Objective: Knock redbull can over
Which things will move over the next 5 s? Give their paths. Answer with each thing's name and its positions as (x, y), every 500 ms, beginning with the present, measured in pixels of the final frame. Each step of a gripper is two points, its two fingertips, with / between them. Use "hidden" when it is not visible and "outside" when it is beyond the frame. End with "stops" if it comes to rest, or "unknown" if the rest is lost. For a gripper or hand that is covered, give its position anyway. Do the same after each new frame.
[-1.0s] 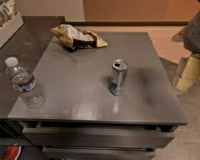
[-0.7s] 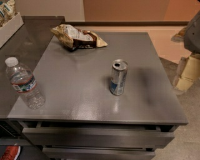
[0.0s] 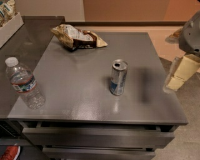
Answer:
silver and blue Red Bull can: (118, 78) (118, 78) (118, 78) (118, 78) (118, 78) (118, 78) (118, 78) (119, 77) (119, 76) (122, 71) (125, 65)
robot gripper: (167, 90)/(167, 40) (148, 90)/(152, 43) (131, 90)/(137, 46) (120, 91)/(127, 48) (115, 91)/(122, 49) (114, 91)/(122, 51) (113, 92)/(122, 52) (112, 84)/(119, 57) (111, 77)/(116, 62) (113, 71)/(118, 57) (115, 67)/(119, 53)

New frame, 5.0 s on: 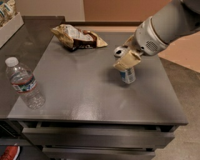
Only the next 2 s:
silver and blue Red Bull can: (125, 65) (126, 65) (127, 66) (128, 69) (129, 72)
robot gripper: (115, 67)/(119, 53) (116, 67)/(120, 54) (117, 71)/(120, 57) (119, 75)/(121, 61) (120, 78)/(122, 64)

